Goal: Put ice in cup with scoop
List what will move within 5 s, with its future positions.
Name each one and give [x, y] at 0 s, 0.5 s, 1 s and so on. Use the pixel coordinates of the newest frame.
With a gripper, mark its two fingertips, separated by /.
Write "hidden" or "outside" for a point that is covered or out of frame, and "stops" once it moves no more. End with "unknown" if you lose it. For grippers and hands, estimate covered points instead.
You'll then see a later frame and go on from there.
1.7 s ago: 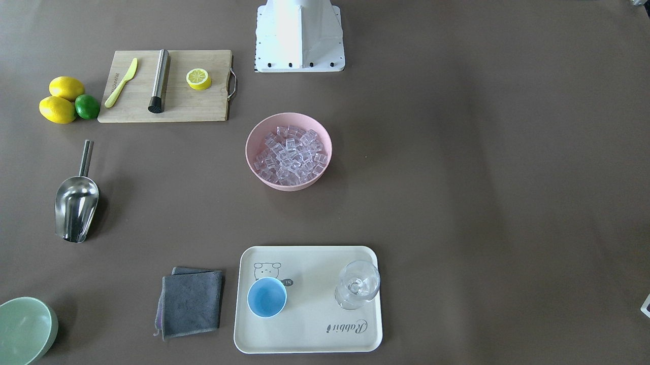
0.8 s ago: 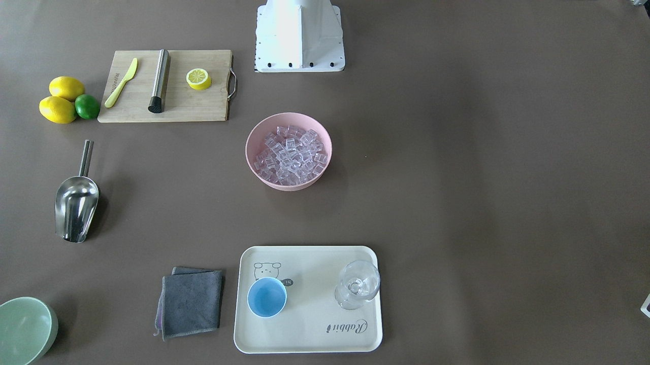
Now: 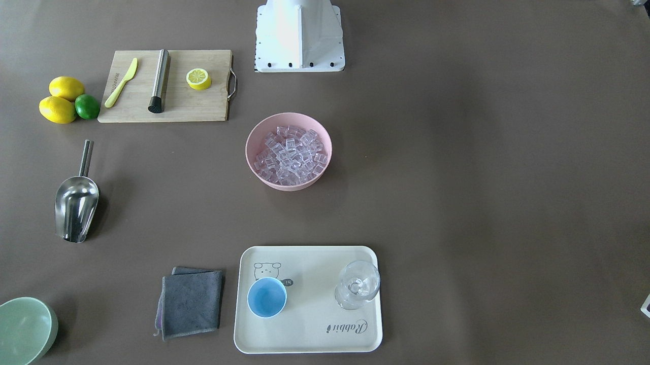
metal scoop: [77, 199] [77, 199] [77, 199] [77, 199] [77, 199] [75, 194] [71, 186] [69, 180] [77, 179] [99, 162] [124, 143]
robot's left gripper: outside outside [649, 141]/[609, 132] [550, 148]/[512, 128] [476, 147]/[446, 119] [420, 158]/[397, 130] [383, 169]/[366, 138] [364, 185]/[352, 154] [343, 177]/[339, 146] [342, 181]/[337, 151] [334, 186]/[328, 156]
robot's right gripper: outside [20, 170]/outside [73, 158]/[36, 157] [105, 155]/[68, 155] [104, 161]/[69, 161] [106, 167]/[82, 166] [97, 151]/[89, 151] [92, 142]/[83, 142] [91, 141]/[81, 144] [89, 114]/[80, 120] [76, 92]/[71, 100]

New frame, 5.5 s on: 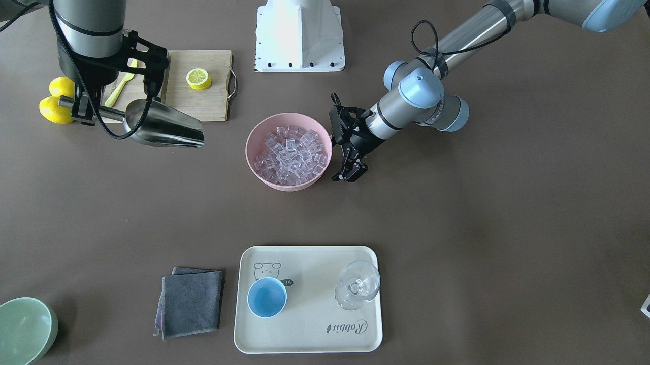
metal scoop: [150, 122] [178, 123] [206, 123] [218, 126] [227, 133] [248, 147] [259, 152] [269, 157] [266, 156] stops
robot's right gripper: [91, 115]/[89, 124] [126, 112]/[126, 122] [156, 114]/[157, 123] [172, 120]/[173, 130] [184, 125]/[185, 133] [195, 133]/[195, 142] [210, 147]/[210, 156] [221, 148]/[221, 156] [216, 150]/[216, 157] [212, 153]/[211, 160] [225, 154]/[223, 160]

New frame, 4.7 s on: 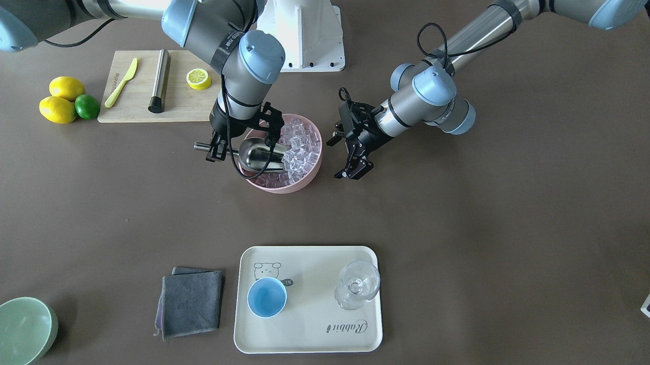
metal scoop: [258, 155] [264, 154] [263, 148] [260, 138] [254, 130] [214, 150] [189, 186] [164, 223] [146, 255] [184, 255] [213, 255]
portion of clear ice cubes: [288, 158] [289, 158] [285, 151] [279, 140] [271, 131] [228, 154] [201, 190] [175, 227] [155, 260] [192, 263] [222, 266]
robot's left gripper: [333, 179]/[324, 149] [331, 178]/[321, 147] [331, 178]/[321, 147] [331, 178]/[321, 148] [332, 178]/[322, 148] [335, 179]/[325, 149] [355, 174]/[341, 144] [394, 169]/[373, 141] [434, 180]/[407, 157] [517, 190]/[478, 173] [630, 162]/[583, 157]
robot's right gripper: [220, 154]/[218, 160] [225, 152]/[223, 158] [227, 147]/[224, 153] [227, 142]/[224, 148] [215, 132]/[212, 137] [187, 144]/[181, 150] [132, 171]/[124, 178] [116, 183]/[106, 189] [146, 214]/[136, 219] [184, 219]/[174, 224] [193, 197]/[183, 202]

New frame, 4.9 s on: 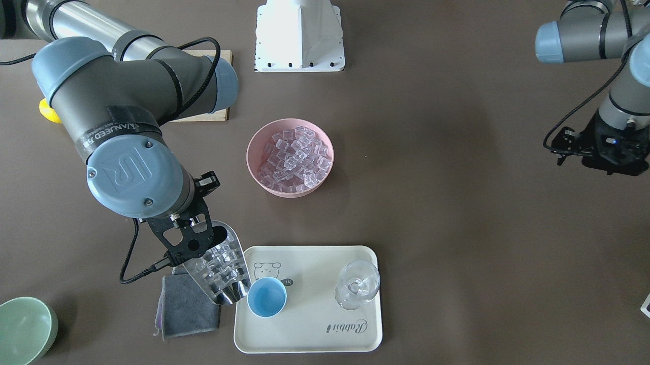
metal scoop: [212, 255] [217, 255] [221, 255] [226, 255] [227, 255] [227, 254] [221, 250] [219, 249] [216, 251] [181, 253] [120, 255]
portion of clear ice cubes: [220, 266] [226, 267] [231, 268] [236, 270] [240, 271] [244, 273] [247, 278] [261, 290] [269, 298] stops
robot's left gripper: [605, 173]/[558, 164] outside/[634, 130] outside outside outside stops
robot's right gripper: [194, 201]/[184, 206] [195, 194]/[185, 199] [192, 195]/[183, 201] [185, 198]/[176, 204] [188, 198]/[180, 205] [188, 200]/[179, 207] [183, 202]/[174, 210] [180, 204]/[172, 212] [176, 207]/[167, 215] [168, 212]/[159, 220] [93, 206]/[81, 214]

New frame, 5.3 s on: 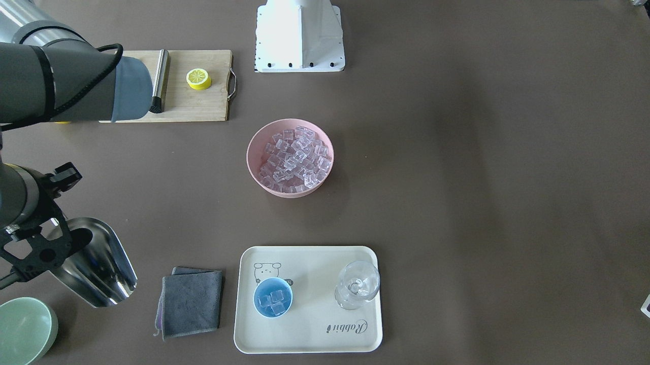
metal scoop: [87, 255] [53, 225] [19, 194] [13, 185] [23, 189] [34, 194] [39, 195] stops
robot's right gripper: [50, 189]/[38, 196] [22, 142]/[9, 144] [26, 135]/[15, 135] [39, 154]/[29, 154] [56, 157]/[47, 157] [59, 154]/[51, 154] [63, 154]/[54, 153] [71, 156]/[36, 156] outside outside outside

